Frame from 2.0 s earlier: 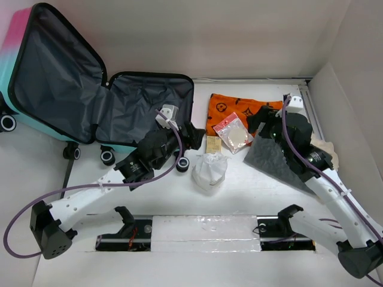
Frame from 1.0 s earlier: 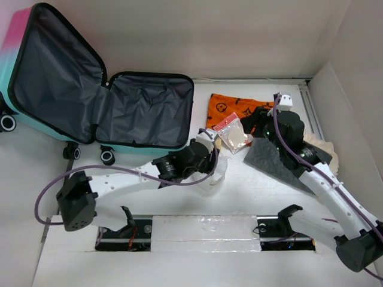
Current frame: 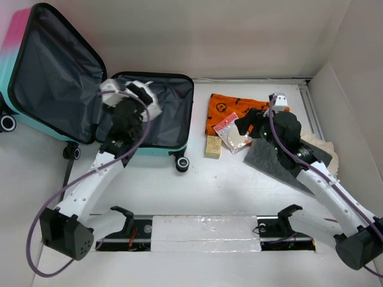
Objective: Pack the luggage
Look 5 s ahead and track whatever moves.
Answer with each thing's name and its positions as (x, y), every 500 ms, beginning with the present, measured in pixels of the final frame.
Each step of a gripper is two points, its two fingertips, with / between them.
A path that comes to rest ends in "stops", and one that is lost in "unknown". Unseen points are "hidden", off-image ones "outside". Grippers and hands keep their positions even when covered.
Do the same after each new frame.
white drawstring bag: (142, 100) (121, 107) (121, 109) stops
small gold box: (213, 146) (213, 146) (213, 146) (213, 146) (213, 146) (213, 146) (211, 145) hidden (151, 119) (145, 130) (145, 130)
clear packet with red header: (233, 133) (233, 133) (233, 136) (233, 140) (233, 140) (234, 139) (235, 137) (235, 139) stops
robot's left gripper: (127, 100)/(142, 89) (143, 115)/(162, 106) (184, 123)/(200, 124) (187, 125)/(201, 126) (187, 125)/(201, 126) (187, 127)/(201, 128) (183, 126)/(197, 127) (167, 120)/(182, 119) (165, 121)/(181, 119) (215, 141)/(231, 142) (224, 145)/(237, 144)
robot's right gripper: (236, 120)/(250, 120) (225, 122)/(241, 123) (225, 111)/(240, 112) (231, 117)/(231, 117) (225, 122)/(238, 122) (204, 149)/(220, 148) (202, 146)/(217, 147) (199, 132)/(211, 132) (188, 116)/(204, 115) (248, 112)/(261, 116) (246, 119)/(259, 121)

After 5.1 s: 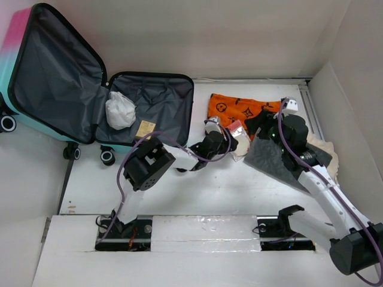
clear packet with red header: (237, 141) (220, 122) (173, 97) (141, 103) stops
grey cloth with cream ruffle: (291, 155) (291, 155) (291, 155) (291, 155) (291, 155) (291, 155) (278, 164) (270, 170) (270, 170) (272, 164) (248, 140)
robot's left gripper: (228, 143)/(237, 142) (226, 144)/(227, 144) (140, 106)/(155, 94) (208, 133)/(223, 133) (241, 164)/(258, 168) (252, 159)/(254, 159) (229, 162)/(234, 164) (207, 171)/(227, 173) (226, 159)/(241, 158) (234, 158)/(235, 158) (245, 94)/(247, 95)
robot's right gripper: (246, 120)/(258, 122) (245, 121)/(257, 122) (242, 123)/(254, 124) (247, 113)/(260, 115) (260, 102)/(274, 103) (254, 109)/(268, 110) (249, 113)/(263, 113) (242, 114)/(256, 114) (241, 115)/(255, 115) (245, 114)/(259, 114) (269, 104)/(284, 104)

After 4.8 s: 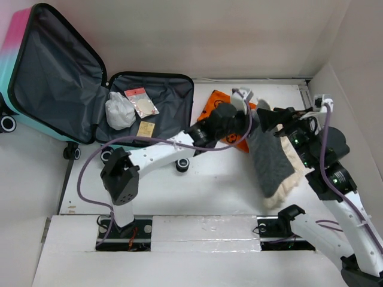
grey cloth with cream ruffle: (275, 155) (203, 114) (155, 104) (138, 110) (137, 110) stops
orange patterned towel: (241, 124) (241, 125) (241, 125) (241, 125) (241, 125) (241, 125) (241, 125) (241, 124) (251, 123) (200, 106) (163, 107)
robot's left gripper: (256, 122)/(257, 123) (181, 65)/(182, 65) (112, 97)/(114, 96) (90, 103)/(105, 91) (123, 81)/(145, 71) (217, 130)/(236, 128) (209, 136)/(222, 124) (214, 132)/(216, 129) (222, 121)/(223, 120) (193, 78)/(194, 78) (111, 97)/(112, 96)
robot's right gripper: (259, 107)/(274, 107) (269, 103)/(285, 102) (265, 104)/(280, 104) (262, 105)/(279, 105) (256, 106)/(273, 105) (261, 109)/(275, 109) (262, 111)/(277, 111) (259, 113)/(274, 112) (259, 113)/(274, 112) (256, 112)/(271, 111) (254, 113)/(268, 110)

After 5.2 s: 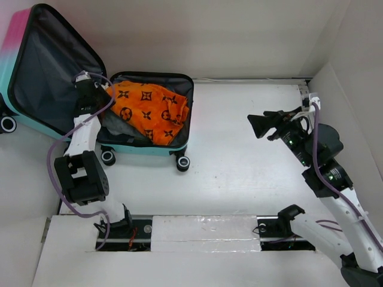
pink and teal suitcase: (91, 91) (91, 91) (91, 91) (92, 89) (119, 91) (143, 100) (150, 108) (150, 108) (157, 109) (174, 113) (185, 117)
robot's left gripper: (107, 103)/(112, 100) (93, 91)/(108, 80) (47, 129)/(59, 112) (34, 125)/(39, 118) (101, 110)/(104, 109) (173, 115)/(191, 125) (165, 93)/(185, 98) (84, 89)/(96, 77) (93, 108)/(104, 98) (131, 129)/(141, 120) (126, 147)/(141, 135)
robot's right gripper: (249, 114)/(263, 111) (226, 131)/(226, 131) (216, 146)/(222, 140) (213, 151)/(220, 145) (210, 151)/(217, 146) (221, 140)/(231, 136) (227, 127)/(227, 127) (218, 122)/(218, 122) (209, 111)/(209, 111) (237, 101)/(237, 101) (226, 80)/(230, 81)

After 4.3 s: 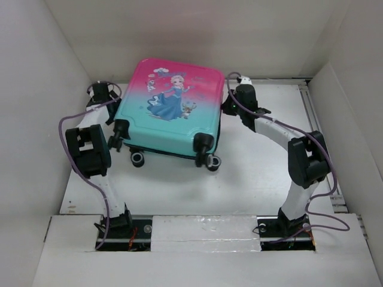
pink and teal suitcase: (170, 111) (181, 115) (191, 120) (191, 120) (191, 119) (189, 118) (187, 117) (187, 117) (186, 117) (183, 114) (187, 114)
robot's left gripper: (116, 119)/(127, 110) (135, 148)/(147, 140) (113, 113)/(126, 99) (126, 55)/(136, 48) (142, 91)/(149, 85) (136, 124)/(140, 118) (125, 137)/(137, 124) (123, 84)/(137, 68) (122, 97)/(134, 86) (127, 120)/(134, 110) (128, 79)/(134, 74)
robot's right gripper: (221, 106)/(221, 106) (233, 92)/(233, 92) (251, 65)/(253, 65) (239, 156)/(239, 156) (231, 155)/(231, 155) (234, 112)/(234, 112) (213, 68)/(226, 68) (229, 132)/(229, 132) (226, 146)/(226, 146) (234, 113)/(234, 113) (241, 129)/(243, 129)

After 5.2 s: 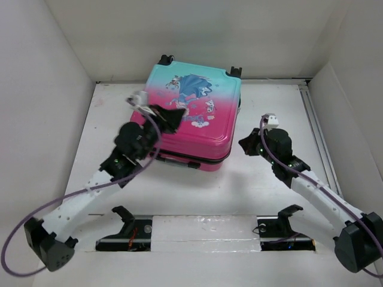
robot's left gripper: (184, 109)/(185, 108) (194, 171)/(195, 171) (181, 175)/(186, 174) (189, 169)/(194, 169) (197, 169)/(202, 169) (197, 168)/(201, 167) (196, 163)/(201, 163) (200, 161)/(204, 161) (202, 161)/(207, 161) (192, 155)/(199, 155) (138, 120)/(148, 111)
robot's right gripper: (239, 141)/(239, 141) (219, 147)/(219, 147) (225, 153)/(230, 152) (222, 153)/(226, 150) (219, 152)/(223, 148) (219, 150)/(219, 147) (219, 153)/(219, 153) (220, 152)/(220, 152) (212, 163)/(212, 163) (206, 161)/(206, 161) (211, 161)/(211, 161)

